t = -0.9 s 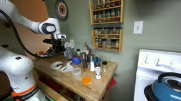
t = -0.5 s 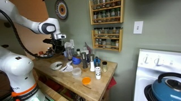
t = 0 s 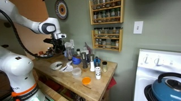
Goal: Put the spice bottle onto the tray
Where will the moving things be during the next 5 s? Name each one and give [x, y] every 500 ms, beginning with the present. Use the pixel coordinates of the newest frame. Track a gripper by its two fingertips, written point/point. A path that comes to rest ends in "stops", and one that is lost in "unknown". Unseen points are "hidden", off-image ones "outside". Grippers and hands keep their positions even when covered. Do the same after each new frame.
dark pepper grinder with steel top: [84, 60] [84, 60] [84, 60] [84, 60] [85, 60] [85, 60] [84, 60] [76, 52] [63, 46] [54, 46] [53, 47]
gripper: [64, 54]/[58, 53] [76, 50]/[72, 48] [80, 50]/[75, 48] [82, 54]/[78, 52] [85, 55]/[80, 53] [86, 55]/[82, 53] [87, 55]/[84, 54] [80, 49]/[76, 47] [67, 41]/[63, 40] [56, 42]/[51, 41] [56, 42]/[51, 42]

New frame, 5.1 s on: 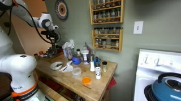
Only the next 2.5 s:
dark pepper grinder with steel top: [54, 47] [58, 45] [53, 47] [56, 48] [58, 49] [59, 49]
gripper: [56, 42]/[52, 42] [60, 40]/[56, 41] [55, 42]/[50, 42] [57, 43]/[53, 44] [59, 45]/[55, 46] [60, 46]/[56, 47]

